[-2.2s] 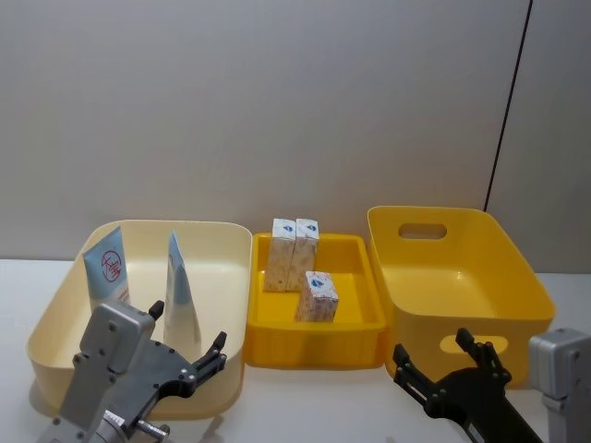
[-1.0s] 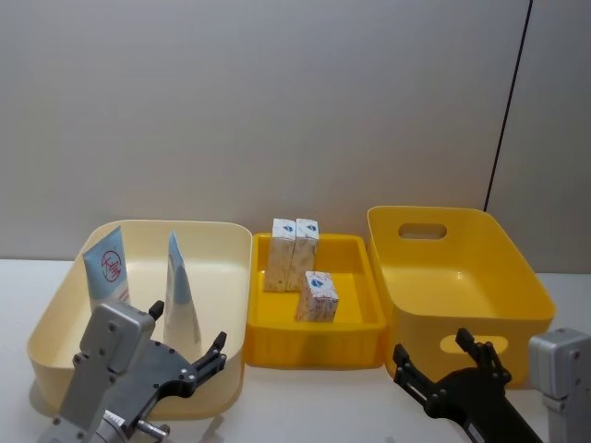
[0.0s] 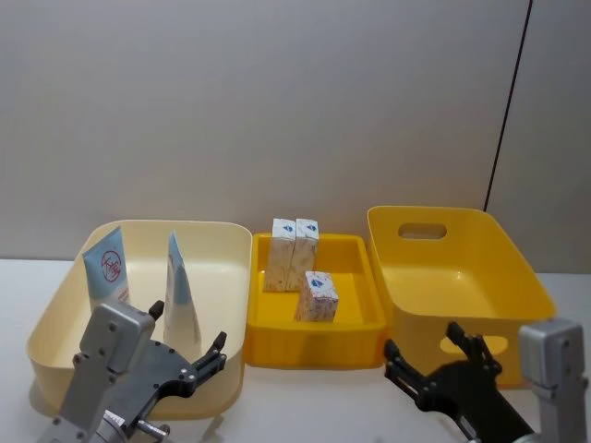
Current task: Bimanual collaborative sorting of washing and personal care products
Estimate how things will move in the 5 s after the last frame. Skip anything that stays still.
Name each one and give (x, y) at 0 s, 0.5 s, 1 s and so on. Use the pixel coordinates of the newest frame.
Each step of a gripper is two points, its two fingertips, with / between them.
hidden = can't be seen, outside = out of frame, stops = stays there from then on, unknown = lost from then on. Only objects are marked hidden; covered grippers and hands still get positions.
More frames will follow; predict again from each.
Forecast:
robot's right gripper: (387, 348)/(448, 329) (343, 335)/(401, 312) (335, 322)/(392, 305) (313, 290)/(370, 279) (300, 276)/(355, 266) (289, 283)/(344, 272) (291, 289)/(346, 279) (287, 296)/(340, 286) (288, 296)/(341, 287) (299, 293)/(331, 288) (305, 292)/(327, 288)

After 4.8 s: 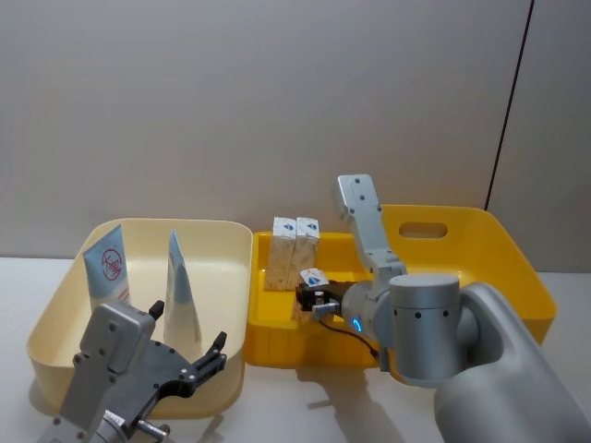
red-patterned tissue pack: (311, 302) (311, 302) (312, 284) (354, 242) (407, 194) (459, 146) (481, 185) (456, 268) (446, 291) stops
robot's left gripper: (164, 302)/(224, 333) (164, 302)/(224, 333) (164, 302)/(224, 333) (164, 302)/(224, 333) (164, 302)/(224, 333) (164, 302)/(224, 333) (164, 302)/(224, 333) (164, 302)/(224, 333) (164, 298)/(224, 330) (165, 265)/(222, 299) (154, 260)/(211, 290)
robot's right gripper: (305, 292)/(327, 288) (305, 292)/(327, 288) (305, 272)/(328, 268) (319, 216)/(342, 211) (373, 150)/(398, 145) (451, 128)/(478, 122) (476, 158)/(503, 152) (462, 208)/(501, 197) (450, 228)/(508, 212) (449, 233)/(507, 217) (449, 234)/(507, 218)

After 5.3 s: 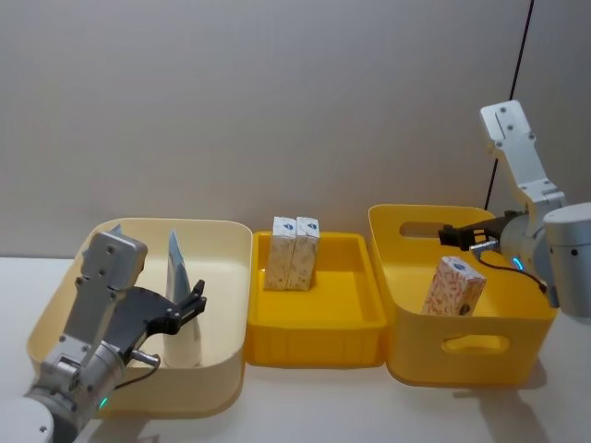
blue and white tube: (182, 304) (182, 304) (179, 304) (172, 304) (171, 304) (170, 301) (171, 253) (179, 199) (179, 175) (175, 163) (180, 155)
robot's left gripper: (144, 258)/(202, 282) (147, 257)/(203, 276) (155, 259)/(199, 273) (168, 264)/(186, 270) (170, 265)/(183, 269) (171, 264)/(184, 269) (172, 218)/(185, 223) (179, 154)/(193, 158) (178, 132)/(192, 136) (170, 122)/(185, 126) (174, 113)/(188, 115)
robot's right gripper: (449, 235)/(507, 218) (449, 235)/(507, 218) (449, 235)/(507, 218) (449, 235)/(507, 218) (449, 235)/(507, 218) (449, 235)/(507, 218) (449, 235)/(507, 218) (443, 228)/(499, 209) (414, 217)/(466, 191) (376, 213)/(424, 182) (336, 206)/(384, 174)

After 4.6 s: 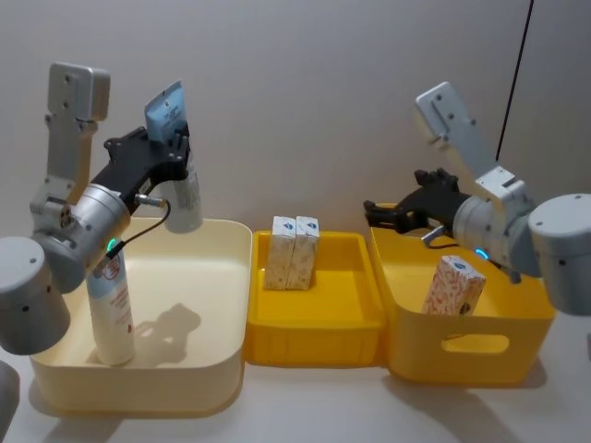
blue and white tube: (175, 161) (182, 153) (190, 152) (195, 151) (189, 154) (184, 157) (185, 157) (185, 158) (190, 157) (195, 156) (200, 155)
robot's left gripper: (170, 120)/(184, 123) (177, 112)/(191, 115) (189, 112)/(203, 115) (193, 110)/(206, 114) (186, 114)/(200, 118) (179, 120)/(193, 124) (180, 122)/(194, 125) (182, 121)/(196, 124) (188, 115)/(202, 119) (195, 109)/(210, 113) (199, 113)/(213, 117)
robot's right gripper: (370, 211)/(418, 179) (322, 207)/(370, 174) (252, 215)/(298, 181) (178, 229)/(221, 191) (158, 227)/(203, 188) (171, 232)/(216, 191) (180, 232)/(225, 191) (178, 227)/(224, 188) (170, 226)/(216, 189) (169, 214)/(217, 179) (171, 200)/(221, 167)

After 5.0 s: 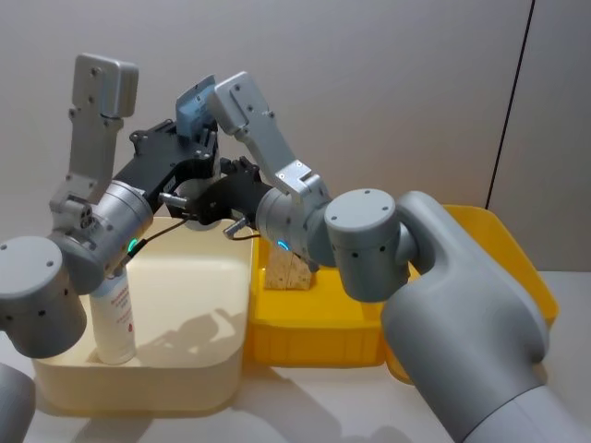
blue and white tube: (200, 155) (200, 154) (200, 153) (200, 153) (208, 152) (216, 151) (279, 133) (362, 105) (428, 94) (448, 109) (444, 150)
robot's left gripper: (199, 113)/(213, 117) (198, 115)/(212, 119) (198, 115)/(212, 119) (198, 116)/(212, 120) (194, 114)/(218, 121) (179, 109)/(233, 124) stops
robot's right gripper: (171, 200)/(221, 167) (178, 191)/(212, 168) (180, 188)/(210, 169) (182, 186)/(209, 169) (182, 186)/(209, 169) (187, 185)/(213, 169) (257, 166)/(282, 149) (350, 131)/(377, 114) (424, 119)/(449, 101) (442, 141)/(465, 123) (435, 181)/(455, 164)

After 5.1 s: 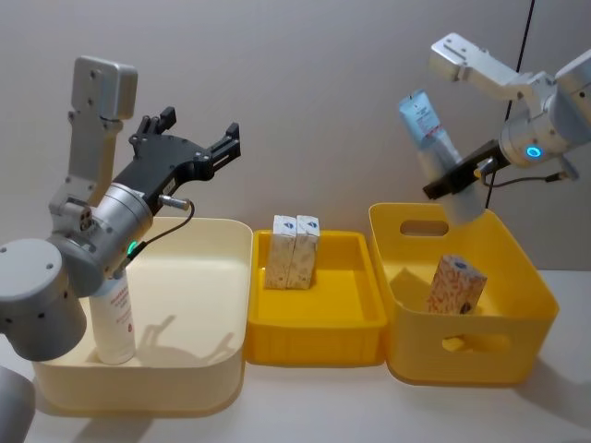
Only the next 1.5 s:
red-patterned tissue pack: (454, 292) (478, 296) (475, 305) (471, 309)
blue and white tube: (442, 159) (407, 266) (405, 267) (413, 289)
robot's right gripper: (431, 194)/(452, 176) (414, 244)/(444, 217) (412, 262)/(440, 235) (412, 267)/(439, 240)

